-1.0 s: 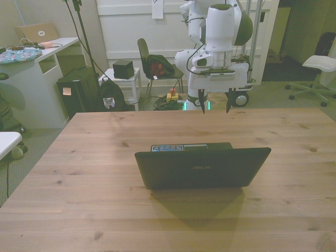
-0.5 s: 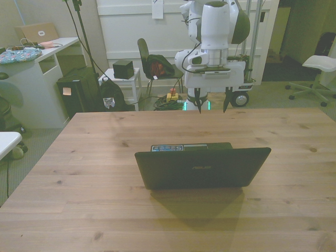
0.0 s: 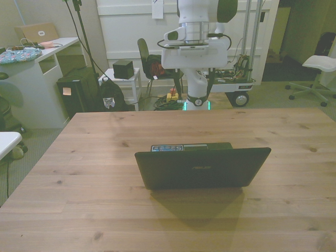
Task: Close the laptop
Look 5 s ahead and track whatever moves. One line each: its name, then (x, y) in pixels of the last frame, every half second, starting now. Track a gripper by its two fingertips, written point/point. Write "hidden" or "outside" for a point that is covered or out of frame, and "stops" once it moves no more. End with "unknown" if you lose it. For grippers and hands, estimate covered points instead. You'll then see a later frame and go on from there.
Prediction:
gripper: (181, 97)/(205, 97) (161, 96)/(188, 97) (137, 93)/(169, 97) (130, 119)/(168, 125) (160, 151)/(205, 153) (195, 163)/(239, 162) (188, 155)/(229, 155) (186, 157)/(218, 159) (188, 161)/(203, 162) (199, 166)/(199, 166) (214, 169)/(214, 169)

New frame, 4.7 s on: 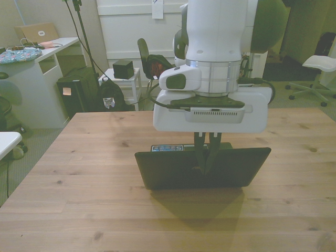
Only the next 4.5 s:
black ASUS laptop: (200, 166) (200, 166) (200, 165) (198, 160) (197, 155) (196, 155) (196, 157) stops
gripper: (202, 168)/(202, 168) (217, 168)/(217, 168) (210, 160)/(210, 160) (218, 152)/(218, 152) (221, 139)/(221, 139) (204, 126)/(204, 126) (187, 125)/(187, 125) (187, 125)/(187, 125) (181, 119)/(181, 119) (175, 132)/(175, 132)

